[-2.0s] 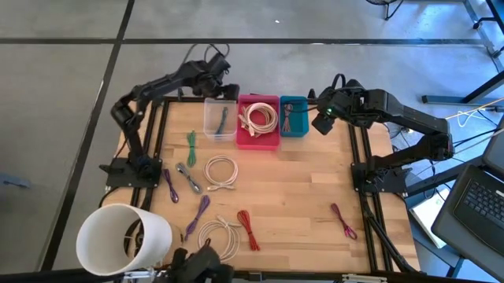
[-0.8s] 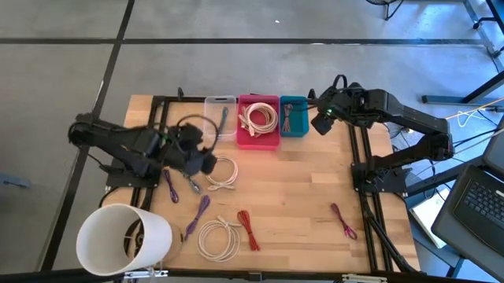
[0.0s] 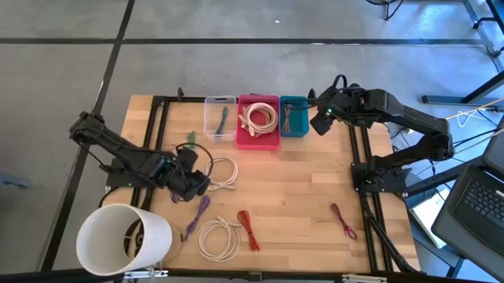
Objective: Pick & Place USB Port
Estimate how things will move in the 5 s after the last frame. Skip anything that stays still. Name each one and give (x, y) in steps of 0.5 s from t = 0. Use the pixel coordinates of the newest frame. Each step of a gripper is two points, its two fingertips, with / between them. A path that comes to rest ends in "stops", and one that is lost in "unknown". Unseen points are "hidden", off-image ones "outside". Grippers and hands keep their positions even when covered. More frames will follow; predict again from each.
green bundled cable: (191, 149) (191, 149) (191, 149) (191, 149) (191, 149) (193, 132) (196, 112) (211, 105) (236, 107) (260, 109) (291, 109)
robot's left gripper: (192, 168)/(202, 175) (188, 178)/(198, 184) (187, 175)/(197, 180) (182, 148)/(193, 151) (188, 157)/(198, 159) (189, 158)/(192, 158) (185, 136)/(186, 136) (223, 114)/(223, 115) (256, 120)/(256, 120) (261, 123)/(261, 124) (257, 117)/(257, 124)
robot's right gripper: (320, 111)/(333, 101) (320, 111)/(332, 101) (320, 111)/(332, 101) (317, 109)/(330, 100) (319, 112)/(331, 102) (318, 110)/(330, 100) (315, 111)/(327, 101) (274, 108)/(278, 95) (254, 116)/(256, 103) (255, 109)/(255, 107) (301, 93)/(302, 93)

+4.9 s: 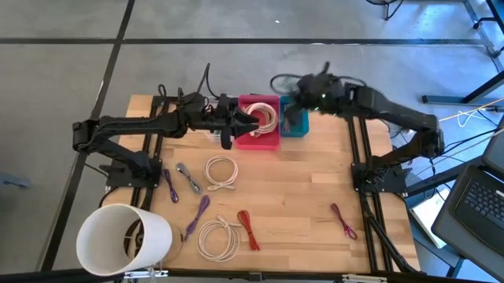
robot's left gripper: (259, 119)/(259, 125) (244, 111)/(245, 119) (236, 116)/(237, 122) (234, 119)/(236, 125) (233, 121)/(235, 127) (206, 136)/(210, 141) (170, 171)/(177, 175) (170, 172)/(178, 174) (192, 169)/(192, 177) (187, 178)/(186, 184) (194, 180)/(193, 185)
robot's right gripper: (288, 95)/(289, 94) (298, 89)/(299, 89) (294, 106)/(295, 105) (290, 117)/(291, 117) (287, 116)/(293, 114) (297, 99)/(306, 94) (307, 93)/(317, 87) (306, 95)/(316, 89) stops

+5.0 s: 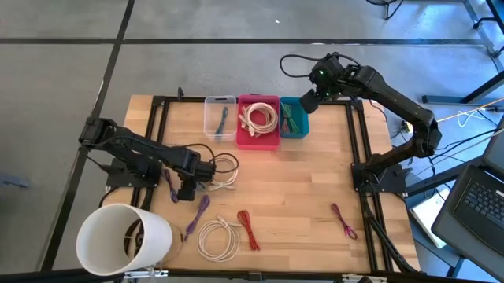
gray bundled cable: (193, 178) (195, 177) (196, 176) hidden (218, 102) (223, 109) (224, 116) (224, 118) stops
small white coiled cable: (221, 173) (221, 173) (225, 170) (231, 166) stops
robot's left gripper: (194, 180)/(193, 185) (195, 176)/(194, 181) (193, 177)/(193, 180) (197, 158)/(197, 158) (220, 93)/(220, 94) (229, 101)/(229, 101) (226, 113)/(227, 113) (224, 118)/(224, 118) (222, 120)/(226, 121) (213, 109)/(222, 111) (192, 142)/(202, 142)

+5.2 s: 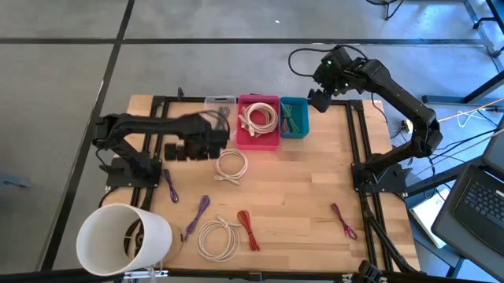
dark purple bundled cable: (170, 186) (170, 186) (170, 186) (171, 186) (180, 184) (205, 129) (217, 72) (222, 91) (223, 109) (221, 117) (221, 120)
robot's left gripper: (186, 161)/(196, 161) (175, 186)/(184, 184) (165, 195)/(174, 193) (167, 194)/(176, 191) (181, 189)/(181, 189) (213, 136)/(213, 136) (223, 79)/(223, 78) (229, 87)/(230, 87) (225, 113)/(226, 113) (222, 123)/(222, 123) (223, 126)/(224, 126)

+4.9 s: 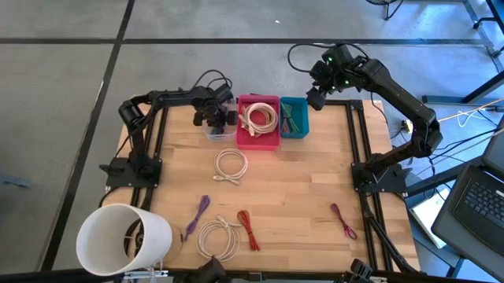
light purple bundled cable: (198, 216) (198, 216) (198, 216) (198, 216) (198, 216) (198, 216) (198, 215) (217, 157) (239, 104) (257, 95) (269, 98)
robot's left gripper: (222, 128)/(222, 128) (221, 119)/(228, 119) (223, 132)/(231, 137) (212, 196)/(219, 201) (197, 215)/(205, 219) (194, 217)/(203, 220) (200, 214)/(201, 214) (220, 159)/(220, 159) (243, 106)/(244, 106) (260, 96)/(260, 97) (278, 96)/(278, 96)
robot's right gripper: (307, 94)/(313, 85) (307, 93)/(313, 85) (307, 93)/(313, 85) (307, 92)/(313, 84) (307, 92)/(313, 84) (307, 92)/(313, 84) (307, 92)/(313, 84) (306, 92)/(312, 84) (281, 98)/(281, 89) (272, 96)/(271, 86) (271, 98)/(270, 88)

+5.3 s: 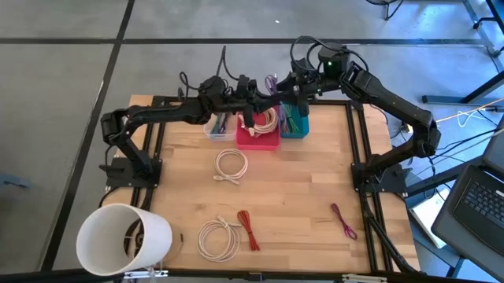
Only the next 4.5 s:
light purple bundled cable: (276, 100) (298, 89) (305, 99) (300, 111) (296, 115) stops
robot's left gripper: (280, 100)/(280, 100) (278, 99)/(280, 103) (260, 103)/(265, 109) (250, 110)/(256, 116) (247, 106)/(253, 111) (246, 108)/(251, 113) (234, 137)/(239, 144) (215, 161)/(214, 171) (224, 171)/(221, 179) (219, 180)/(218, 181)
robot's right gripper: (271, 96)/(270, 89) (280, 84)/(281, 83) (301, 92)/(302, 92) (295, 107)/(295, 106) (291, 108)/(292, 108) (286, 111)/(292, 109) (297, 96)/(304, 90) (313, 91)/(321, 84) (317, 93)/(325, 86) (317, 93)/(325, 85)

